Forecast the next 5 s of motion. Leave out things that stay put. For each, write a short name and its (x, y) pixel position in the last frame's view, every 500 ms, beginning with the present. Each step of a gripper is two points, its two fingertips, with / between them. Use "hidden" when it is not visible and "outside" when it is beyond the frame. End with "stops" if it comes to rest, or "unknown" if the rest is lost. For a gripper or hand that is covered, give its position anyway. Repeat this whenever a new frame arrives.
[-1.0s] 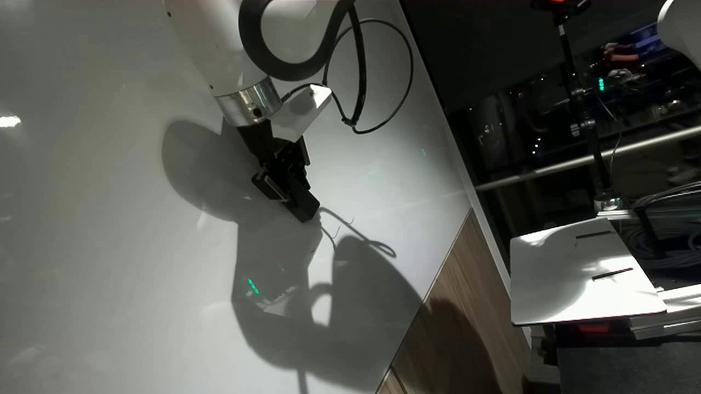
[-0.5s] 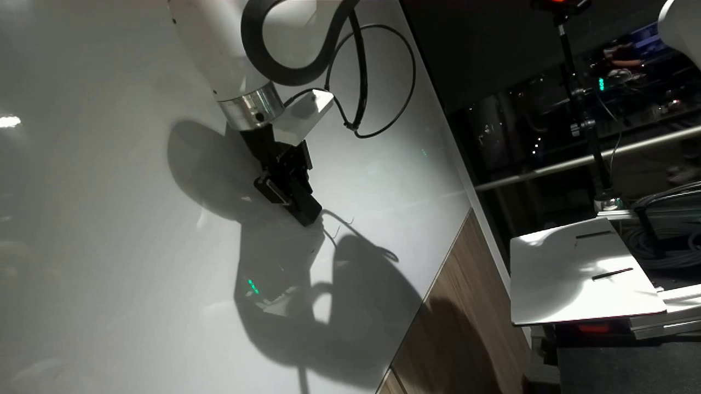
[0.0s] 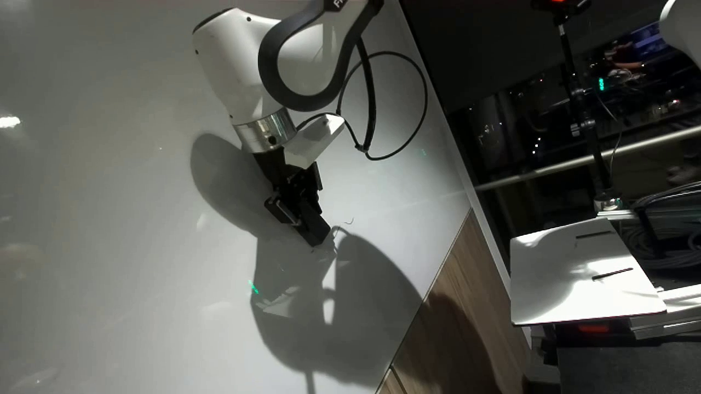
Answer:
dark whiteboard eraser: (308, 223) (313, 239) (325, 248) (343, 244) (361, 228) (386, 218) (424, 221) (461, 211) (490, 211) (508, 224) (514, 235)
gripper: (316, 213)/(305, 229) (321, 230)/(310, 247) (330, 240)/(320, 257) (351, 240)/(342, 255) (371, 222)/(362, 235) (381, 209)/(374, 221) (420, 222)/(414, 234) (468, 199)/(465, 212) (494, 203)/(494, 213) (515, 215)/(516, 224) (521, 228)/(522, 238)

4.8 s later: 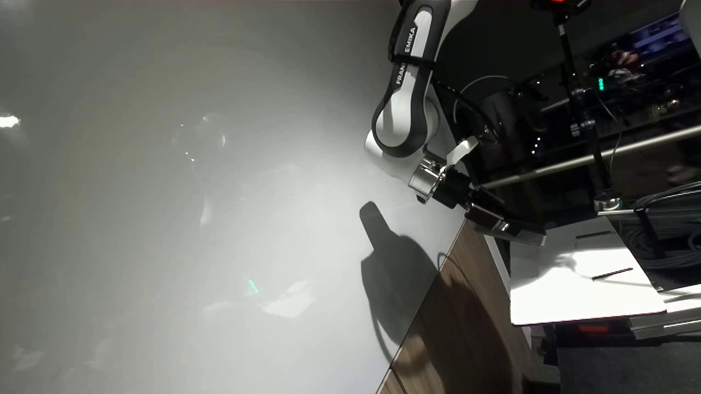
dark whiteboard eraser: (514, 231) (514, 241) (515, 251) (517, 256) (520, 263) (522, 279) stops
gripper: (519, 222)/(520, 231) (524, 237)/(524, 247) (523, 243)/(524, 254) (521, 245)/(523, 256) (528, 244)/(530, 256) (524, 239)/(528, 257) (504, 229)/(510, 247) (460, 180)/(465, 197) (420, 140)/(419, 154) (414, 135)/(402, 151) (421, 133)/(408, 149)

